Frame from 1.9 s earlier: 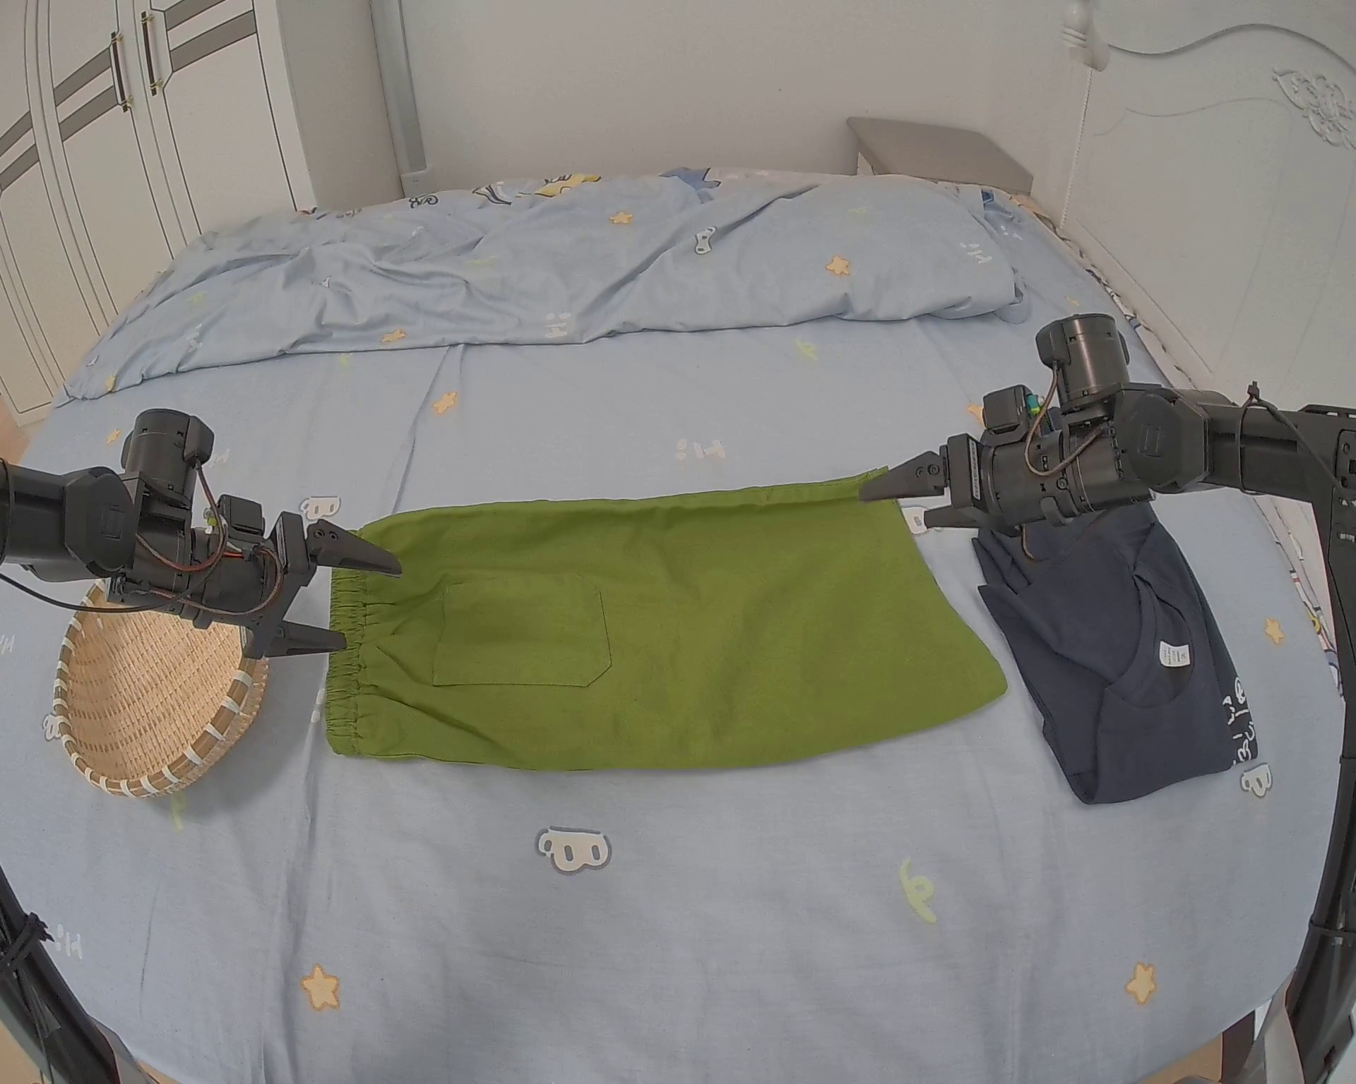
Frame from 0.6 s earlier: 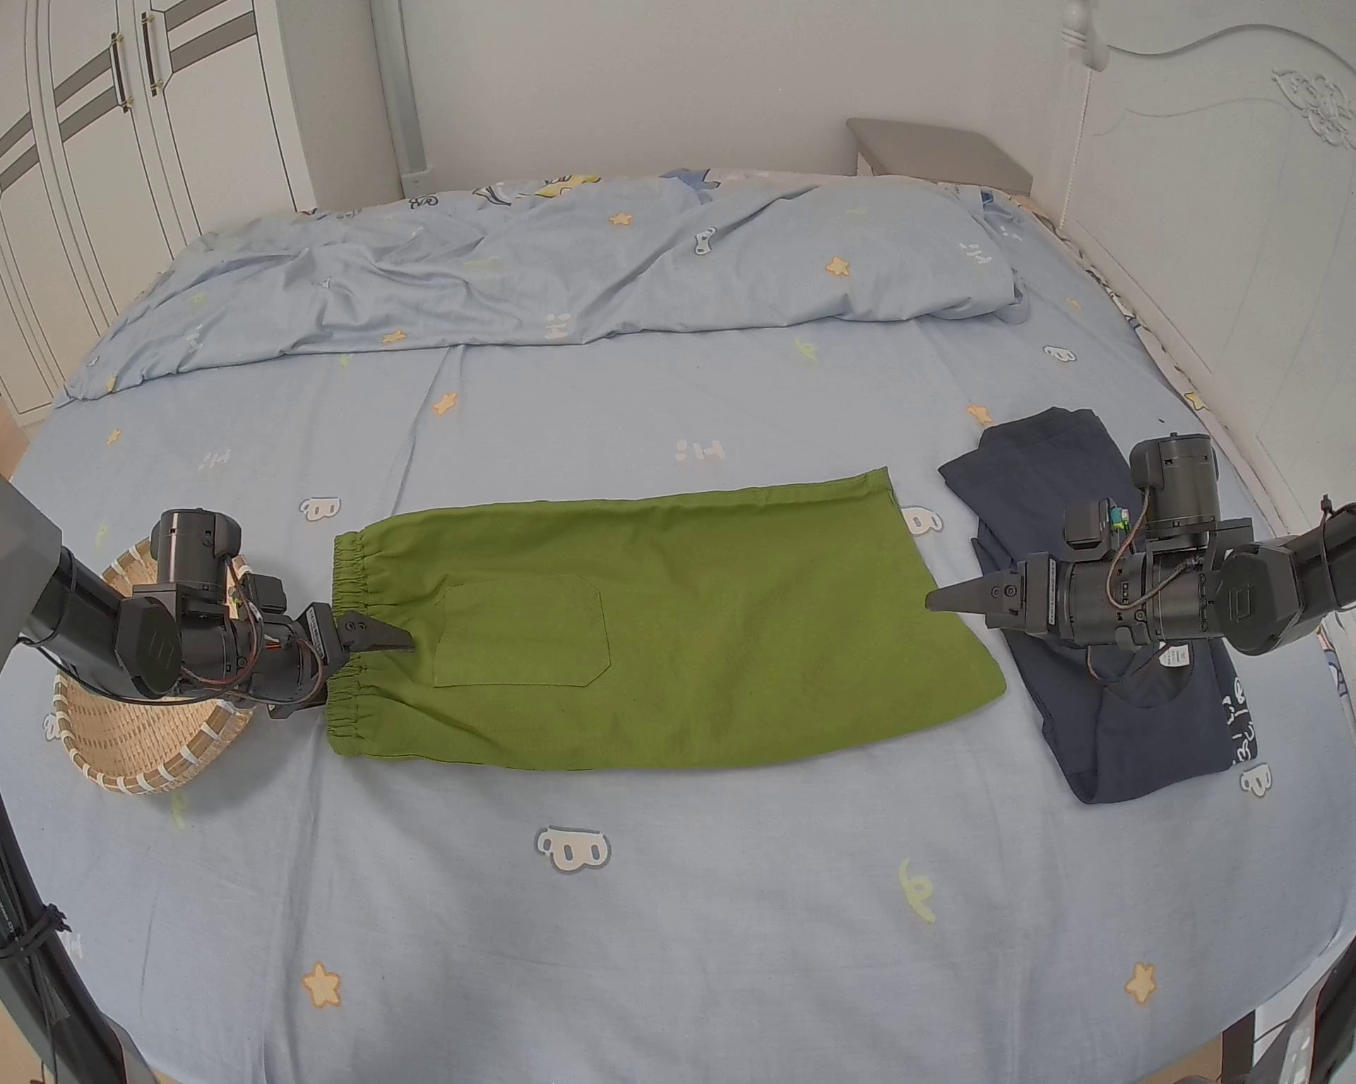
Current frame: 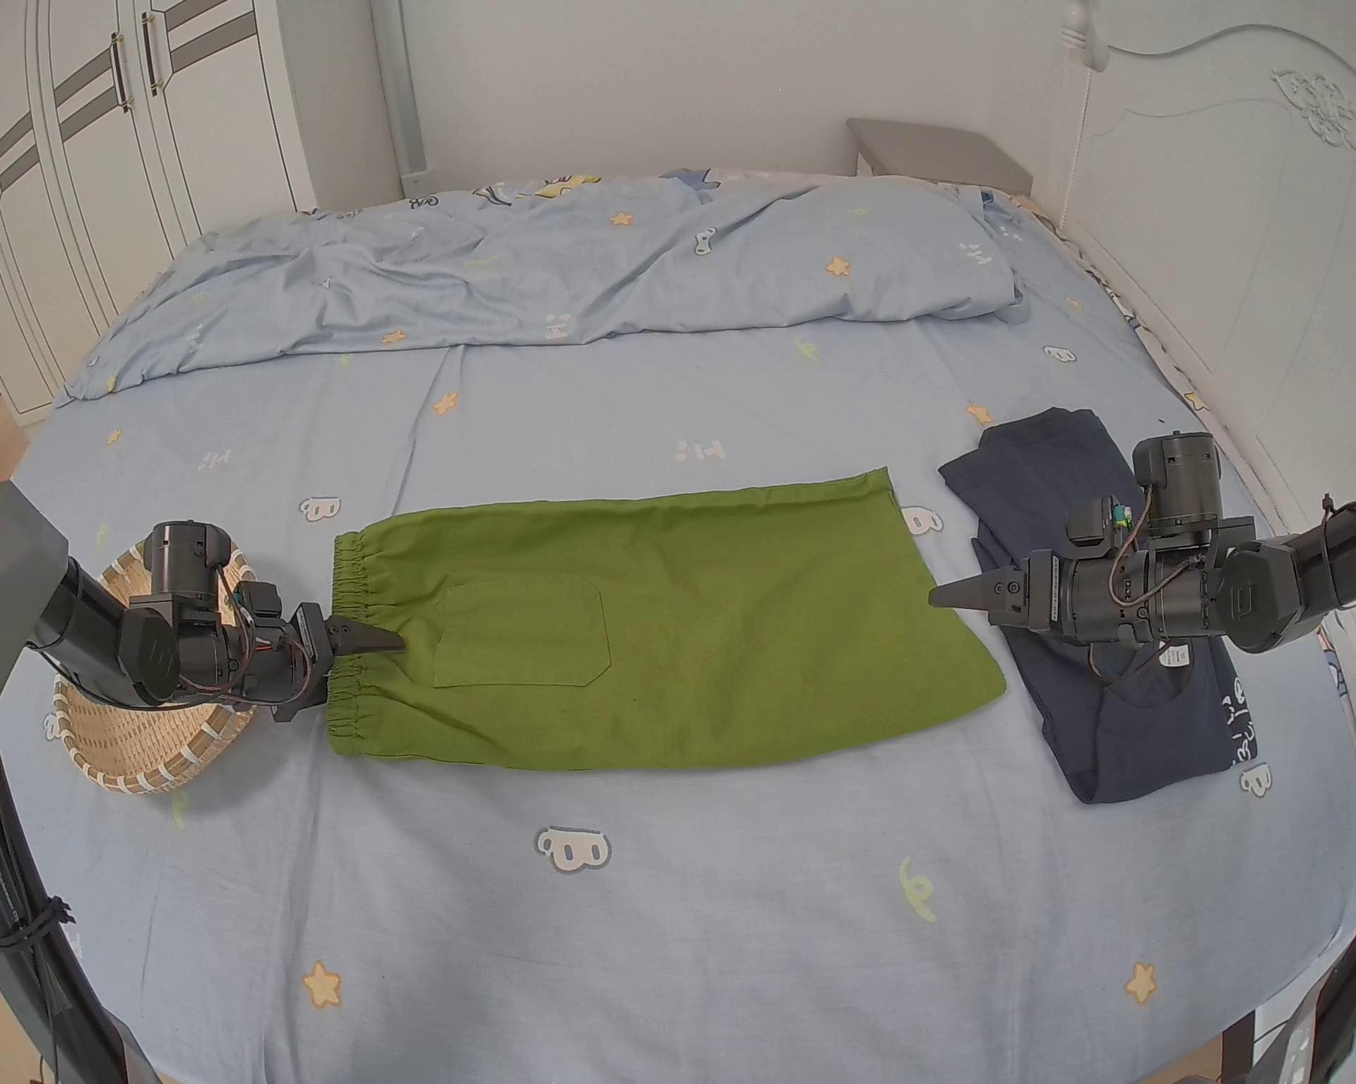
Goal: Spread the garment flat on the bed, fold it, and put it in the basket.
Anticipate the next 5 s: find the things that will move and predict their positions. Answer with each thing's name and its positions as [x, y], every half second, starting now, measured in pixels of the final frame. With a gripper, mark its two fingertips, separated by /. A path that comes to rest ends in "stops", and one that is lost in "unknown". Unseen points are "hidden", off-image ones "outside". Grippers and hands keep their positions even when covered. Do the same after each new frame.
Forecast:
green shorts: [657, 629] [655, 627] [649, 622] [646, 620] [646, 620] [646, 620] [656, 654] [667, 796] [654, 886] [623, 901] [562, 897]
robot's left gripper: [360, 682]/[396, 641] [379, 655]/[385, 646] [362, 634]/[368, 624] [367, 633]/[373, 624] [366, 631]/[372, 622] [365, 632]/[371, 622] [359, 668]/[366, 658] [339, 808]/[347, 801] [316, 907]/[324, 903] [288, 892]/[295, 888] [210, 834]/[218, 830]
robot's right gripper: [927, 601]/[983, 617] [932, 598]/[989, 614] [926, 634]/[983, 650] [880, 676]/[934, 690] [890, 664]/[932, 690] [920, 676]/[923, 679] [961, 681]/[965, 684] [1004, 853]/[1008, 854] [994, 971]/[997, 969] [997, 925]/[1032, 911] [1034, 773]/[1058, 774]

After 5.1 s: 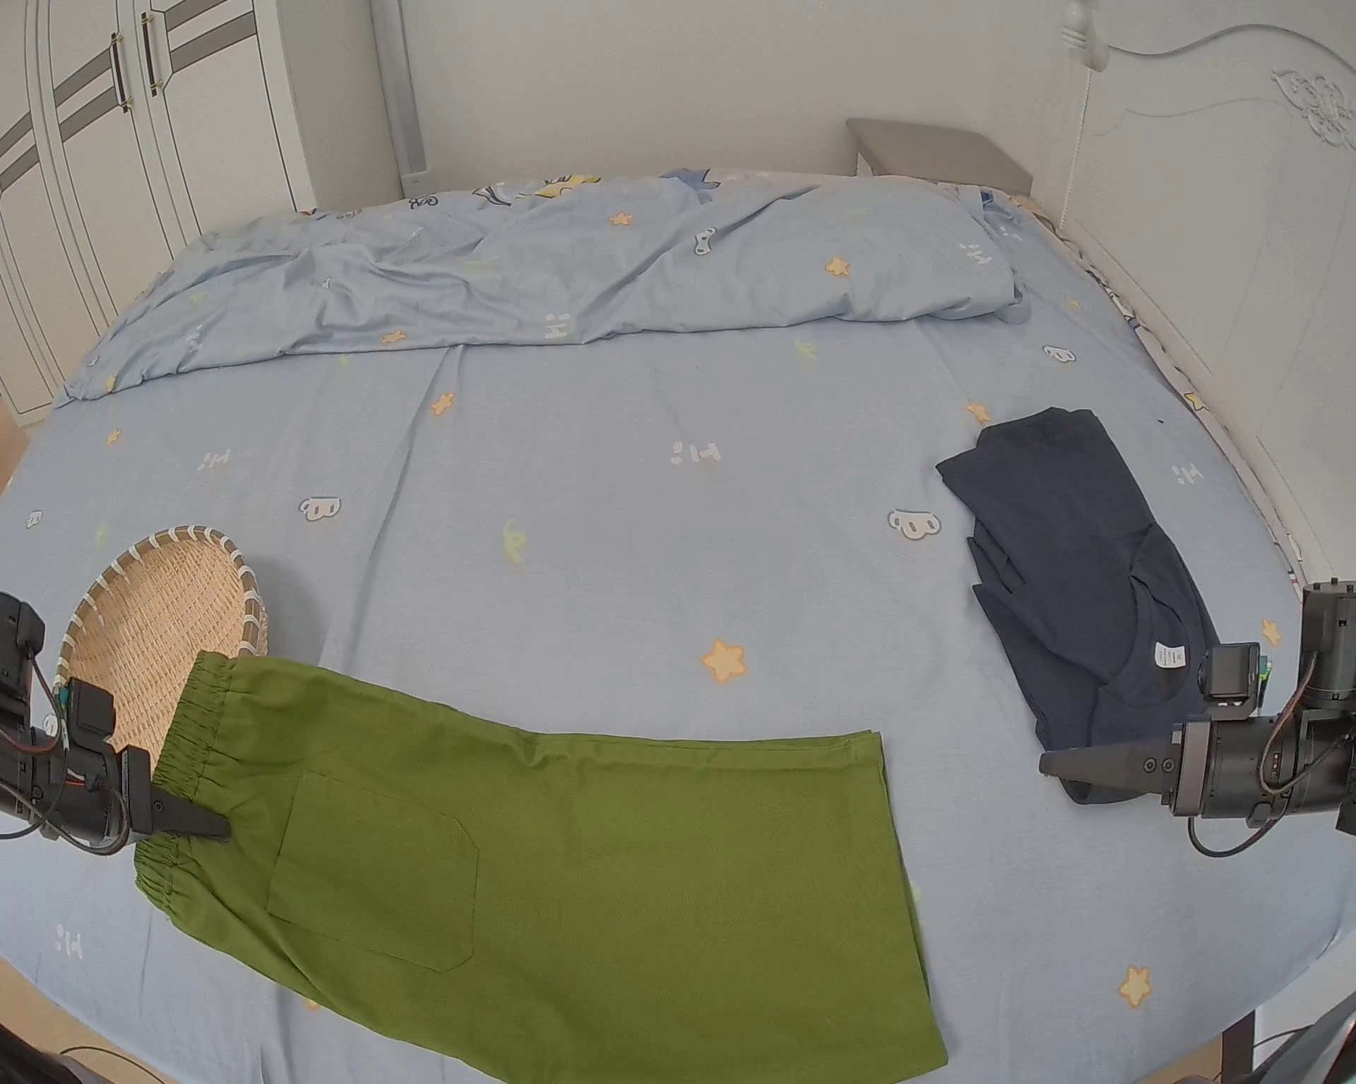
green shorts: [549, 896] [597, 882] [646, 869] [691, 883] [716, 910] [720, 915] [723, 915] [726, 916] [729, 917] [729, 913] [722, 897]
robot's left gripper: [212, 821]/[221, 818] [289, 792]/[303, 793] [470, 779]/[491, 788] [659, 859]/[686, 869] [712, 836]/[878, 863] [646, 805]/[792, 783] [471, 848]/[561, 833] [517, 876]/[605, 861] [567, 911]/[659, 897] [605, 914]/[693, 894] [639, 890]/[647, 887]
robot's right gripper: [1036, 767]/[1060, 768] [1048, 754]/[1068, 755] [1045, 758]/[1066, 757] [1040, 764]/[1063, 762] [1035, 767]/[1061, 765] [998, 811]/[1023, 793] [794, 973]/[856, 923] [755, 1016]/[831, 965] [839, 1010]/[907, 964] [858, 990]/[926, 950] [883, 878]/[948, 848]

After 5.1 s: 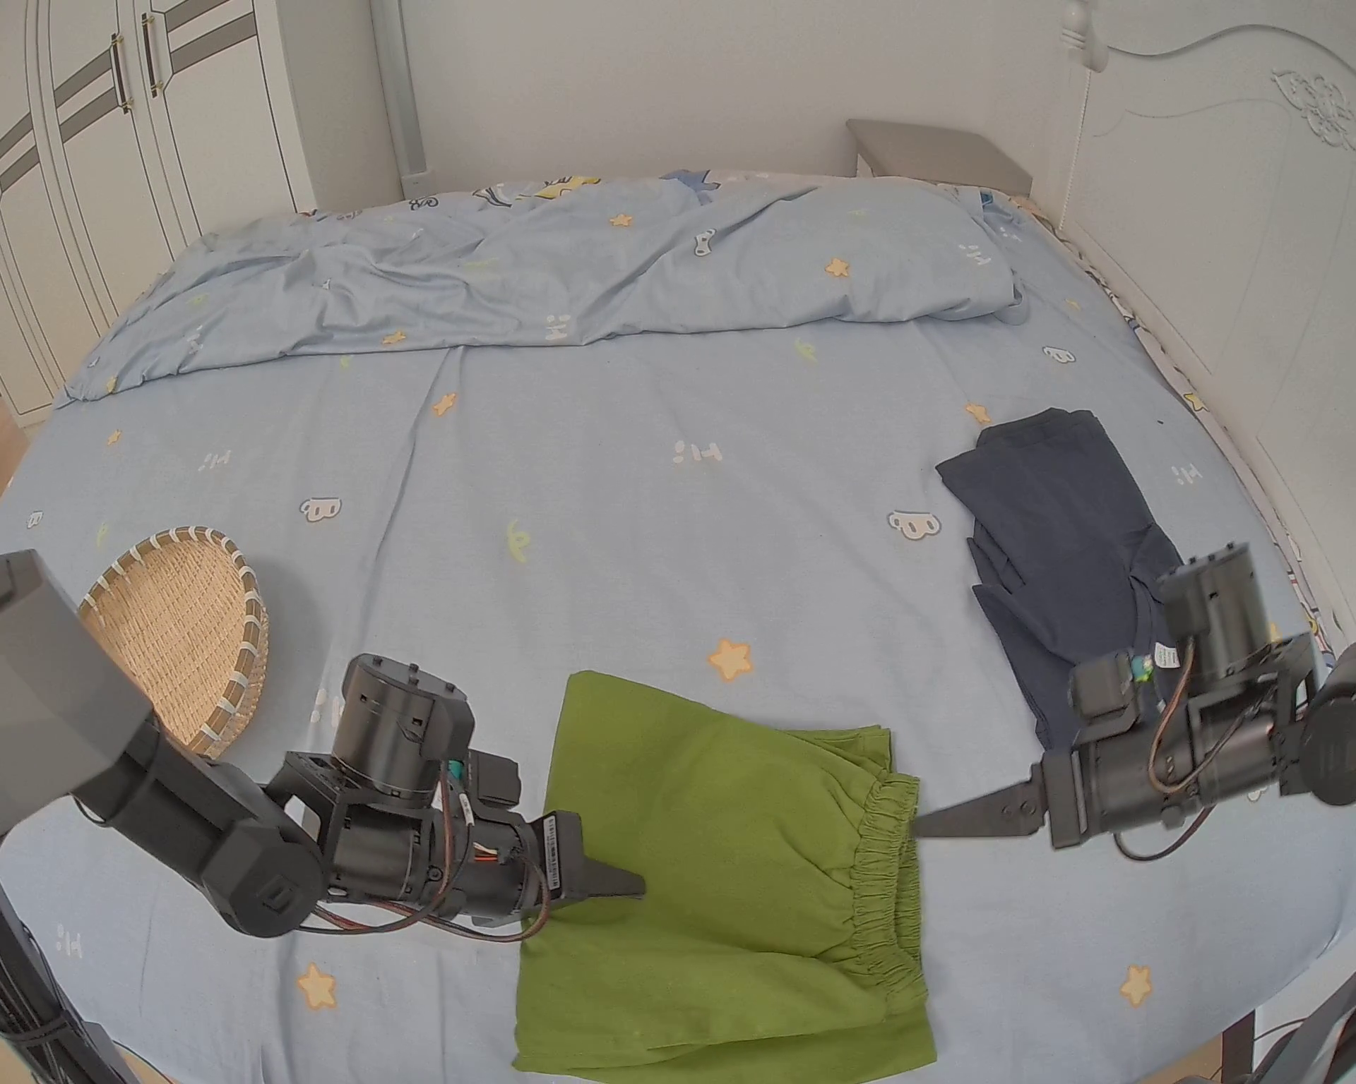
green shorts: [720, 893] [572, 841] [470, 775] [483, 753] [496, 731] [509, 709] [441, 606] [386, 625] [372, 655] [376, 670] [371, 669]
robot's left gripper: [627, 879]/[635, 877] [483, 794]/[491, 791] [407, 722]/[415, 718] [412, 725]/[420, 721] [431, 739]/[440, 737] [483, 663]/[492, 662] [388, 491]/[397, 488] [280, 513]/[286, 508] [262, 663]/[269, 658] [290, 713]/[297, 709] [261, 732]/[335, 689]
robot's right gripper: [905, 834]/[969, 812] [988, 717]/[1034, 712] [993, 717]/[1038, 710] [991, 722]/[1036, 714] [991, 724]/[1036, 716] [989, 731]/[1034, 720] [1005, 708]/[1049, 700] [1017, 705]/[1057, 695] [1013, 725]/[1051, 708] stops

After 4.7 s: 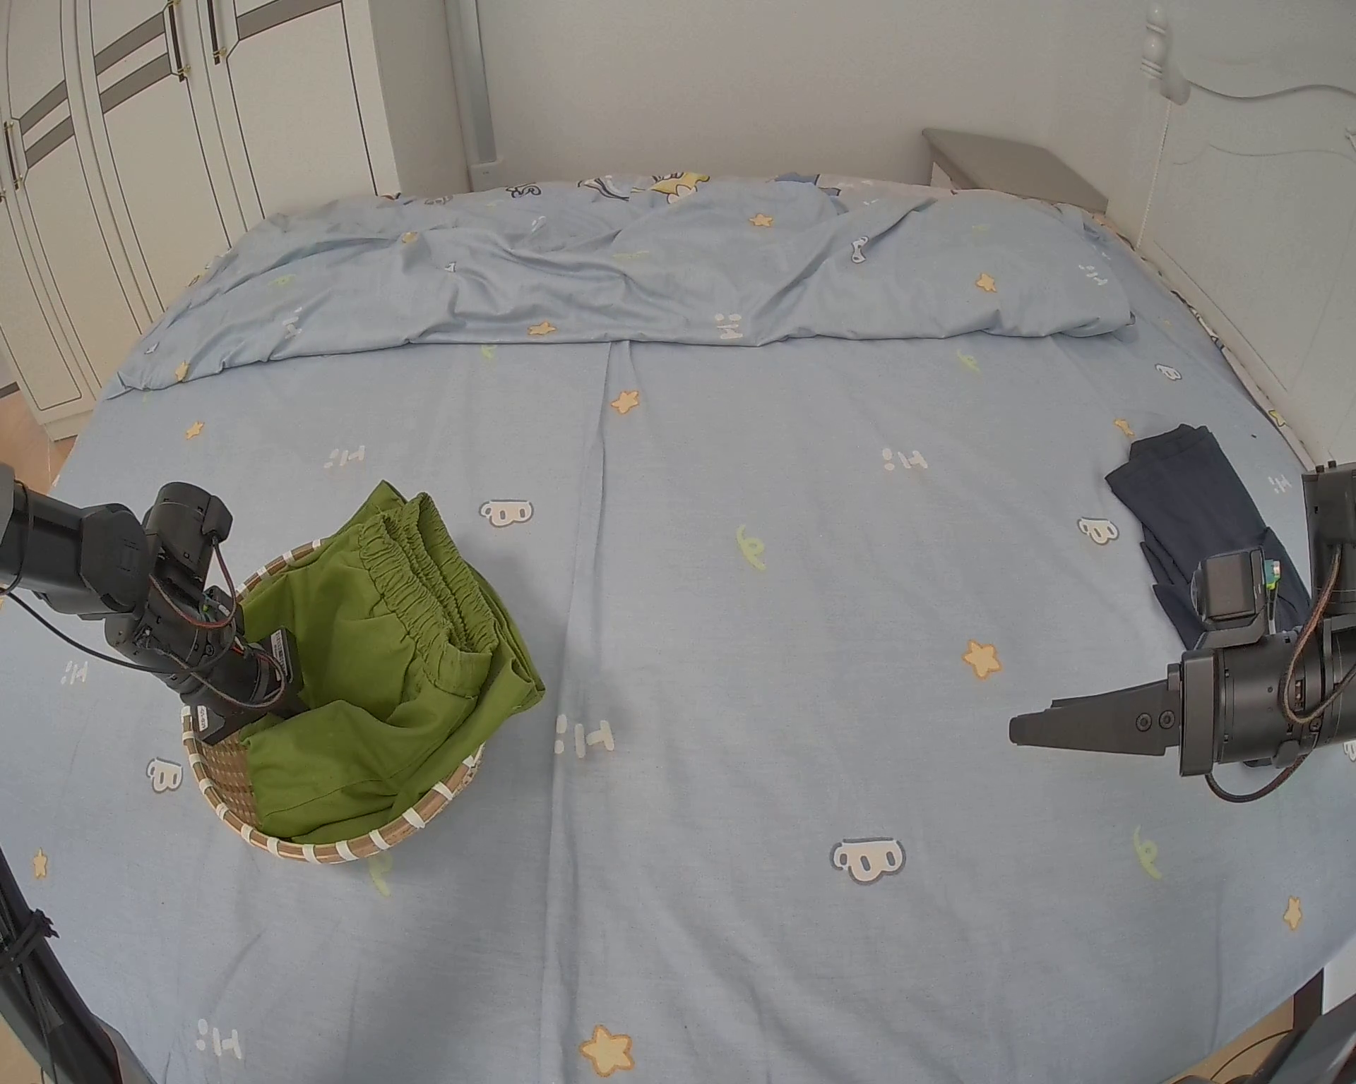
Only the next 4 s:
robot's left gripper: [301, 723]/[310, 718] [221, 700]/[305, 652] [158, 631]/[270, 587] [39, 746]/[126, 710] [20, 895]/[73, 874] [62, 907]/[159, 963] stops
robot's right gripper: [1008, 734]/[1046, 714] [1008, 733]/[1047, 714] [1074, 730]/[1103, 688] [1221, 938]/[1242, 828] [1233, 1043]/[1268, 926] [1240, 992]/[1292, 907] [1226, 976]/[1288, 905] [1282, 898]/[1351, 852] unknown

